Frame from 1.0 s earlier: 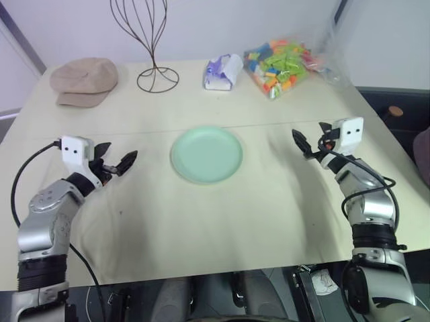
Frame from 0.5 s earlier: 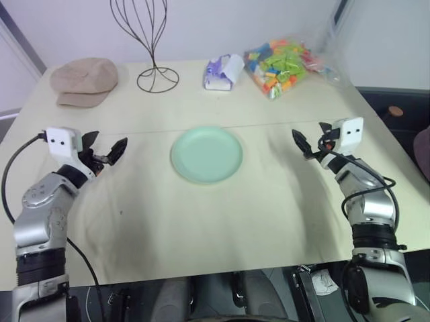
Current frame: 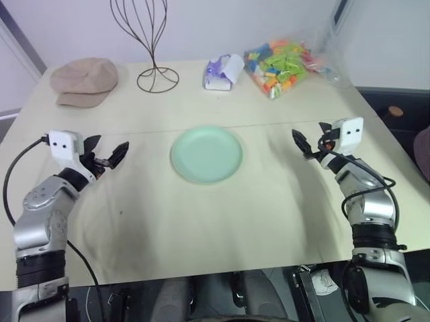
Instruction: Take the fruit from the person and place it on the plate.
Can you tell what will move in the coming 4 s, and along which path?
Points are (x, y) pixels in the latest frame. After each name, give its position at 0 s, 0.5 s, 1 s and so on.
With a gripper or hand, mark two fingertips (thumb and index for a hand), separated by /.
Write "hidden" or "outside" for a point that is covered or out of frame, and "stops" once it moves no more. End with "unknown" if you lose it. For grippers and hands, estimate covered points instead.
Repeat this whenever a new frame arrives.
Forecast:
green and yellow mango: hidden hidden (338, 69) (245, 74) (191, 76) (187, 74) (192, 98) (197, 126) (226, 146)
left gripper: (101, 135)/(129, 141) (102, 136)/(129, 142) (103, 136)/(130, 142) (102, 135)/(130, 142) (117, 126)/(142, 135) (186, 89)/(200, 109) (195, 105)/(208, 122) (200, 131)/(208, 147) (214, 132)/(218, 158)
right gripper: (292, 129)/(318, 122) (292, 129)/(318, 122) (290, 129)/(315, 122) (277, 131)/(297, 121) (266, 128)/(283, 114) (265, 124)/(285, 112) (268, 125)/(288, 113) (270, 123)/(291, 113) (269, 129)/(292, 120)
person's hand: outside outside (350, 66)/(320, 70) (256, 74)/(229, 68) (200, 78)/(176, 67) (197, 75)/(172, 64) (227, 75)/(208, 64) (265, 72)/(253, 62) outside

